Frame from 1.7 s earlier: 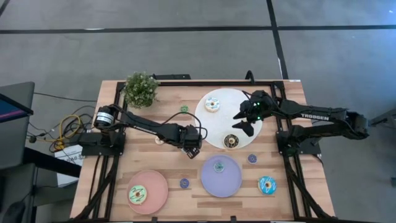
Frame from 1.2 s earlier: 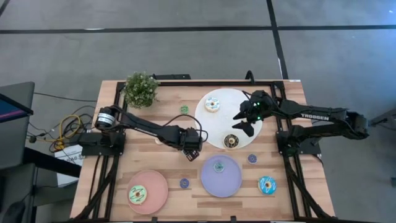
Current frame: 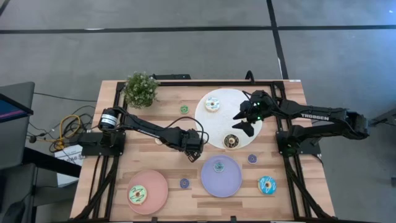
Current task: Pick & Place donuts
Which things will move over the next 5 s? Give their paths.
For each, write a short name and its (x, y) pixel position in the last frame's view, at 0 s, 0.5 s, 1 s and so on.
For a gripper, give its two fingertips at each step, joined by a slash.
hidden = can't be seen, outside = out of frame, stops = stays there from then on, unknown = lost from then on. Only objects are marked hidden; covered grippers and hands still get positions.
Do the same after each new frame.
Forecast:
blue frosted donut: hidden hidden hidden hidden (190, 150) (190, 150) (190, 150) (190, 150) (185, 155) (179, 160) (173, 165)
robot's left gripper: (188, 145)/(192, 149) (189, 145)/(191, 149) (189, 146)/(192, 149) (189, 142)/(191, 145) (187, 140)/(193, 147) (186, 143)/(192, 150) (186, 143)/(190, 149) (187, 144)/(190, 149) (186, 145)/(189, 148) (183, 150)/(185, 154) (168, 155)/(171, 159)

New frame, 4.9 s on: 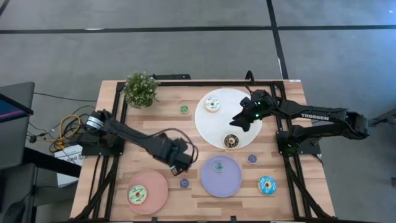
blue frosted donut: (175, 164) (164, 171) (155, 178) (151, 179) stops
robot's left gripper: (171, 153)/(174, 157) (160, 164)/(163, 168) (150, 174)/(153, 177) (144, 173)/(147, 176) (145, 174)/(149, 178) (145, 174)/(148, 178) (145, 174)/(148, 177) (145, 174)/(148, 178) (145, 174)/(149, 178) (141, 175)/(147, 181) (140, 172)/(146, 179)

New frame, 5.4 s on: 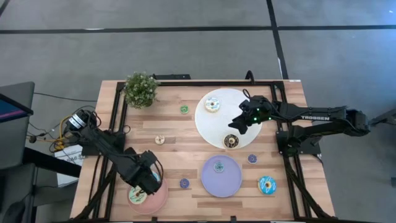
robot's left gripper: (139, 163)/(144, 169) (163, 154)/(163, 154) (194, 150)/(194, 150) (185, 152)/(185, 152) (176, 148)/(176, 148) (176, 149)/(176, 149) (176, 149)/(176, 149) (176, 149)/(176, 149) (176, 149)/(176, 149) (175, 151)/(175, 151) (175, 153)/(175, 153)
robot's right gripper: (228, 126)/(232, 121) (228, 126)/(232, 121) (228, 128)/(232, 124) (245, 140)/(251, 136) (250, 152)/(260, 147) (246, 159)/(256, 153) (247, 161)/(257, 157) (249, 162)/(257, 158) (247, 160)/(253, 157) (233, 174)/(237, 168) (227, 174)/(232, 169)

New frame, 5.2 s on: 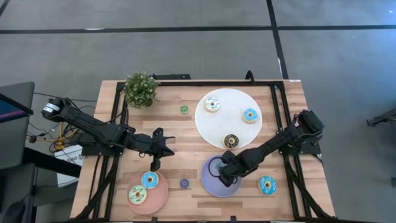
robot's left gripper: (175, 154)/(175, 154) (175, 154)/(175, 154) (175, 154)/(175, 154) (175, 154)/(175, 154) (175, 154)/(175, 154) (175, 142)/(175, 143) (166, 133)/(171, 138) (160, 130)/(167, 136) (155, 137)/(165, 140) stops
robot's right gripper: (228, 173)/(234, 167) (228, 173)/(234, 166) (228, 172)/(234, 166) (227, 173)/(235, 165) (232, 160)/(238, 150) (248, 145)/(254, 137) (252, 142)/(257, 134) stops

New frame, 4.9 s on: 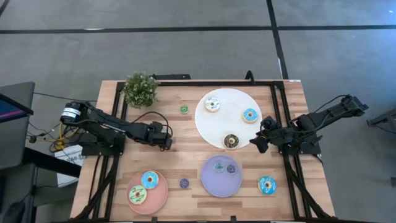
robot's left gripper: (157, 139)/(164, 142) (159, 140)/(165, 142) (186, 138)/(192, 142) (212, 155)/(217, 162) (210, 171)/(216, 176) (207, 174)/(213, 179) (207, 172)/(213, 179) (199, 160)/(206, 167) (199, 142)/(199, 143) (207, 157)/(207, 157) (185, 150)/(185, 150)
robot's right gripper: (250, 141)/(256, 135) (250, 141)/(256, 135) (250, 141)/(256, 135) (249, 141)/(255, 135) (250, 142)/(256, 135) (250, 142)/(256, 135) (250, 142)/(256, 135) (250, 142)/(256, 135) (250, 142)/(255, 135) (248, 140)/(254, 133) (234, 138)/(242, 132)

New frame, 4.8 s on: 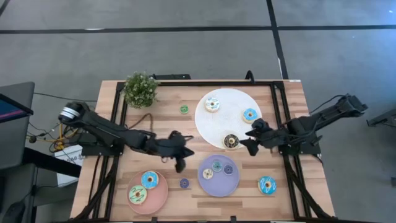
chocolate sprinkled donut: (231, 142) (231, 142) (231, 142) (231, 142) (231, 142) (231, 142) (216, 143) (200, 145) (190, 149) (188, 157) (187, 159)
robot's left gripper: (194, 153)/(194, 153) (177, 146)/(177, 146) (175, 144)/(175, 144) (174, 142)/(174, 142) (173, 143)/(173, 143) (173, 143)/(173, 143) (173, 143)/(173, 143) (171, 142)/(171, 142) (169, 138)/(169, 138) (168, 138)/(168, 138) (168, 135)/(169, 139)
robot's right gripper: (239, 141)/(245, 134) (232, 136)/(242, 131) (235, 138)/(245, 135) (231, 143)/(242, 140) (232, 143)/(239, 141) (234, 142)/(238, 141) (231, 140)/(236, 139) (206, 133)/(210, 131) (189, 152)/(192, 149) (190, 151)/(196, 145) (216, 141)/(220, 134)

